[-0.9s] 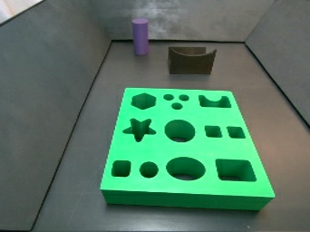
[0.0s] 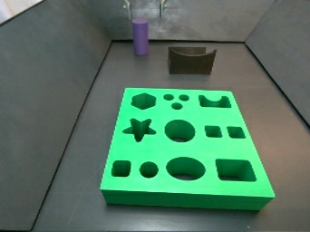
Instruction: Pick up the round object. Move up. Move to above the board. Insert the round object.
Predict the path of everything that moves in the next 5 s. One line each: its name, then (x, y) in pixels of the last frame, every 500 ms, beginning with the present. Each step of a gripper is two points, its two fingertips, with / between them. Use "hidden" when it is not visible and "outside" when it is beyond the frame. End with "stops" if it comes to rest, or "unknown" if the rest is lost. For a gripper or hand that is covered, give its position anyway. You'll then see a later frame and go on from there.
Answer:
purple cylinder: (140, 37) (140, 37) (143, 37) (143, 36) (144, 28) (143, 15) (140, 4) hidden hidden hidden hidden
gripper: (160, 18)/(133, 19) (157, 27)/(132, 29) (150, 27)/(138, 28) (150, 27)/(138, 28) (151, 21)/(140, 22) (149, 3)/(137, 4) outside outside outside outside outside

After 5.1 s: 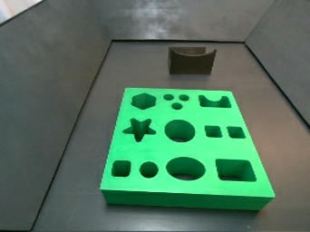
purple cylinder: hidden (139, 0) (147, 4) (164, 13) (178, 26) (181, 56) (186, 82) (188, 95) (187, 106) (185, 106) (181, 110)
gripper: outside outside outside outside outside (203, 38)/(174, 38) (202, 64)/(175, 64) (205, 78)/(179, 78) (203, 90)/(178, 90) (200, 88)/(176, 87) (195, 95)/(171, 95)

